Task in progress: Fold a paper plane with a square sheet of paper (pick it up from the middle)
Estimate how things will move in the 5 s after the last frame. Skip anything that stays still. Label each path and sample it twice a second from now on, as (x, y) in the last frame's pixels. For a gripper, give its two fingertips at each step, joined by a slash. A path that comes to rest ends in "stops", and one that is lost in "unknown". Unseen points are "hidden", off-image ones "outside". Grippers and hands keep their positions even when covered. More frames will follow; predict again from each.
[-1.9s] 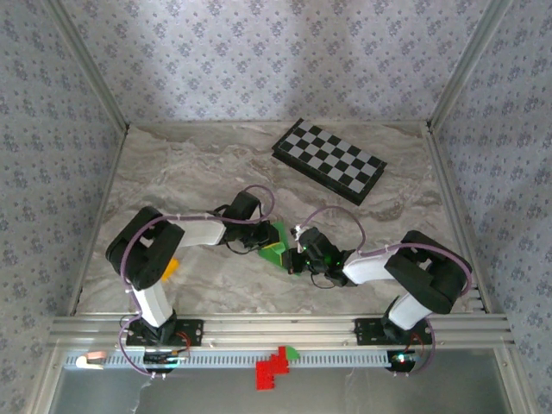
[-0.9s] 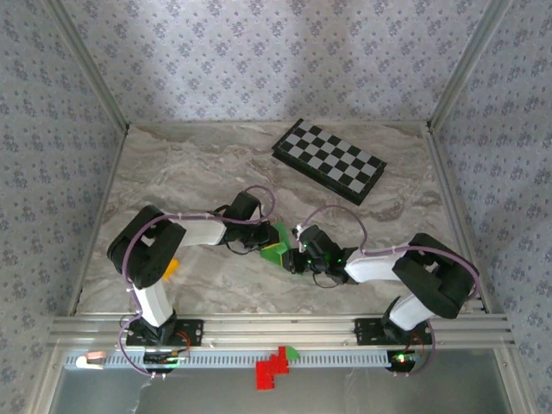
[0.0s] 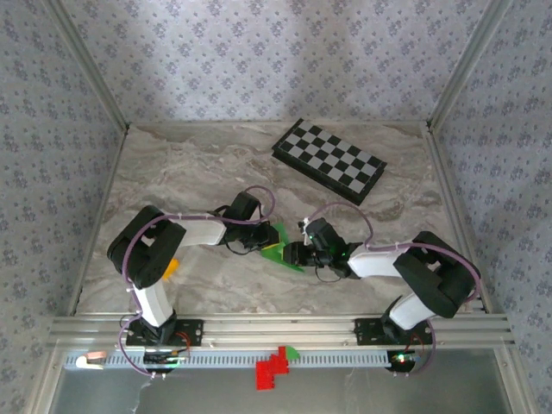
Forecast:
robot's right gripper: (284, 253)/(291, 254) (285, 249)/(288, 249) (284, 251)/(286, 251) (285, 255)/(287, 255) (283, 252)/(287, 252) (284, 255)/(285, 255) (282, 255)/(286, 256) (290, 257)/(293, 258) (291, 262)/(292, 262) (292, 263)/(293, 263) (293, 257)/(298, 257)

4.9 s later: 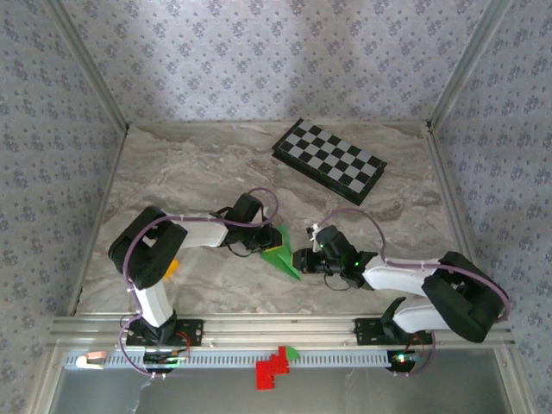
robot's left gripper: (278, 246)/(282, 244) (278, 246)/(282, 244) (278, 245)/(282, 243) (273, 243)/(279, 241) (266, 245)/(271, 242) (265, 241)/(270, 238) (271, 240)/(277, 238) stops

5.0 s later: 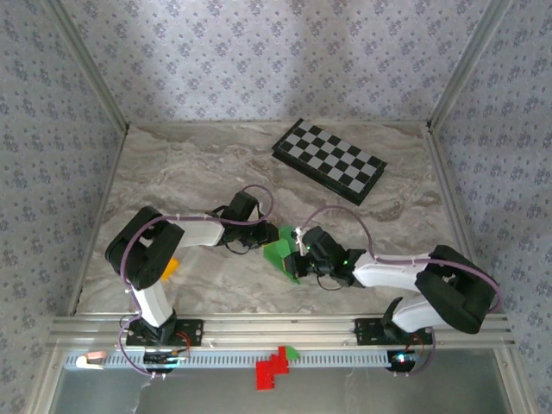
robot's right gripper: (285, 262)/(287, 262) (287, 268)/(288, 268) (288, 272)/(288, 272) (290, 274)/(291, 273) (291, 279)/(292, 278) (295, 277)/(296, 277) (296, 280)/(297, 280) (298, 279)/(299, 279) (297, 282)/(298, 282) stops

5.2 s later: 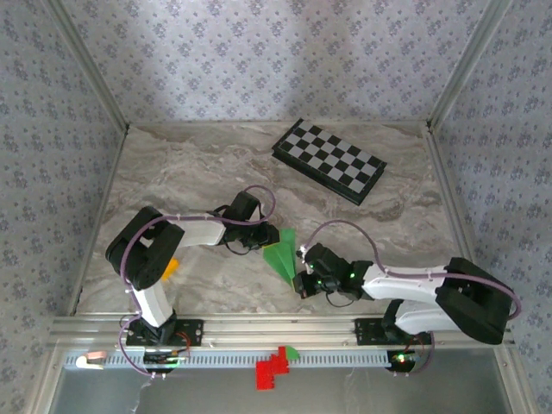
robot's right gripper: (294, 284)/(295, 284) (295, 286)/(295, 286) (291, 266)/(291, 266) (280, 259)/(280, 259) (283, 261)/(283, 261) (283, 261)/(283, 261) (283, 262)/(283, 262) (287, 274)/(287, 274) (292, 282)/(292, 282) (294, 271)/(294, 271) (287, 263)/(287, 263)

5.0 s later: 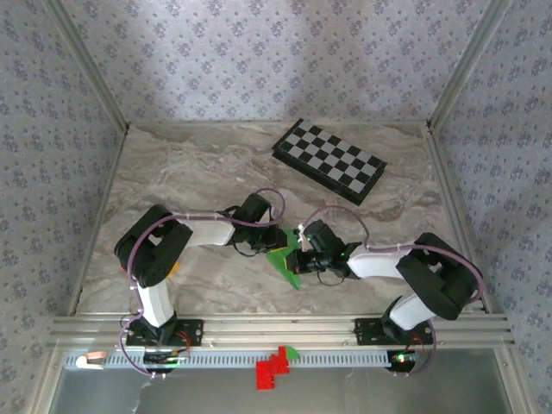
green paper sheet: (285, 256) (285, 255) (285, 254) (287, 256) (288, 258) (288, 258) (304, 241) (317, 226) (299, 234) (293, 242) (293, 242)
robot's left gripper: (281, 247)/(285, 245) (280, 245)/(284, 244) (274, 237)/(279, 235) (261, 224)/(266, 221) (257, 235)/(265, 233) (258, 235)/(266, 233) (256, 236)/(265, 234) (237, 227)/(246, 223) (208, 220)/(218, 215) (209, 223)/(219, 218) (229, 232)/(238, 228)
robot's right gripper: (287, 263)/(287, 263) (290, 264)/(290, 264) (292, 265)/(292, 265) (292, 266)/(293, 266) (297, 258)/(304, 257) (296, 266)/(304, 264) (296, 265)/(297, 265) (324, 230)/(325, 230) (294, 246)/(294, 246) (273, 260)/(278, 256) (305, 254)/(309, 253)

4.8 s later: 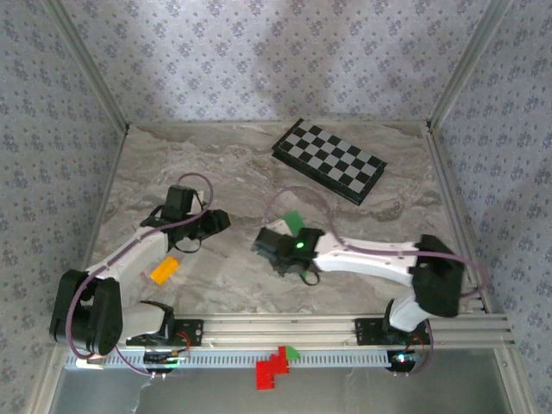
green paper sheet: (293, 242) (292, 242) (286, 244) (282, 246) (284, 245) (285, 245) (285, 245) (282, 248) (284, 248) stops
robot's left gripper: (219, 227)/(228, 222) (238, 241)/(247, 238) (245, 247)/(254, 245) (247, 250)/(254, 248) (255, 256)/(259, 254) (275, 259)/(278, 259) (275, 252)/(277, 252) (271, 257)/(273, 256) (274, 257)/(276, 256) stops
robot's right gripper: (283, 258)/(290, 255) (302, 254)/(305, 253) (292, 261)/(294, 260) (287, 264)/(288, 264) (276, 247)/(279, 248) (310, 230)/(317, 232) (314, 240)/(321, 242) (306, 247)/(315, 247) (305, 245)/(317, 247) (301, 250)/(312, 252) (297, 250)/(305, 253)

